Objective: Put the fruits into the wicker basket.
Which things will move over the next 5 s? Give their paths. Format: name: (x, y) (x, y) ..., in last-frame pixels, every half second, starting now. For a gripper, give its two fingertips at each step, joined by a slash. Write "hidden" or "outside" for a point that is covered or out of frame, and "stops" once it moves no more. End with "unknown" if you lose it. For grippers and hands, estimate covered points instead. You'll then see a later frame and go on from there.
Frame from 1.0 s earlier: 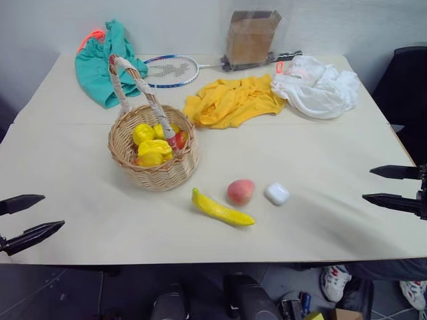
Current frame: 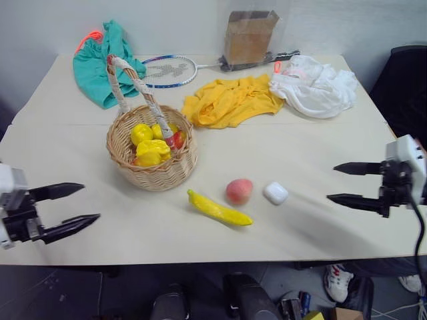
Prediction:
white earbud case: (276, 193) (303, 194) (338, 194) (372, 195) (372, 195) hidden (376, 199) (373, 197) hidden hidden hidden
yellow banana: (218, 210) (217, 210) (216, 210) (216, 209) (217, 209) (220, 209) (223, 196) (228, 162) (207, 127) (173, 136) (139, 144)
left gripper: (85, 186)/(101, 215) (129, 183)/(137, 218) (155, 177)/(160, 215) (182, 171)/(183, 212) (173, 166)/(176, 206) (168, 168)/(172, 209) (155, 165)/(162, 204) (126, 153)/(140, 187) (107, 143)/(126, 176) (121, 144)/(139, 178) (134, 144)/(151, 179)
right gripper: (333, 168)/(326, 197) (331, 175)/(321, 196) (348, 181)/(337, 193) (366, 187)/(353, 191) (305, 177)/(296, 204) (247, 202)/(245, 232) (234, 195)/(230, 221) (243, 163)/(237, 183) (232, 125)/(225, 142) (234, 114)/(227, 134) (237, 103)/(230, 127)

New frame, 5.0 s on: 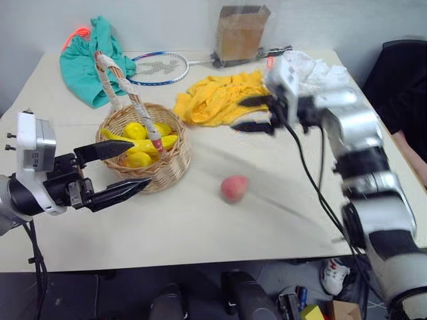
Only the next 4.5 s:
white earbud case: hidden (368, 192) (369, 194) (365, 191) (362, 191) (355, 186) (355, 186) (360, 190) (367, 193) (372, 195)
yellow banana: (139, 144) (137, 145) (139, 145) (134, 146) (130, 150) (119, 153) (119, 153) (133, 157) (238, 141) (325, 129)
pink peach: (234, 187) (231, 187) (233, 185) (195, 112) (144, 151) (137, 157) (138, 158) (150, 165) (253, 152) (338, 145)
wicker basket: (143, 138) (141, 139) (143, 138) (138, 139) (135, 143) (125, 147) (126, 147) (135, 149) (242, 139) (329, 131)
left gripper: (134, 144)/(151, 179) (167, 181)/(170, 224) (168, 174)/(170, 216) (131, 139)/(149, 173) (109, 149)/(133, 179) (77, 142)/(101, 173) (68, 142)/(93, 174) (79, 139)/(102, 172) (139, 136)/(152, 172) (189, 133)/(193, 174)
right gripper: (237, 103)/(230, 127) (236, 164)/(224, 187) (231, 175)/(222, 195) (192, 109)/(183, 127) (140, 106)/(133, 131) (169, 141)/(164, 167) (125, 137)/(111, 165) (133, 153)/(130, 163) (247, 138)/(242, 145) (350, 133)/(335, 138)

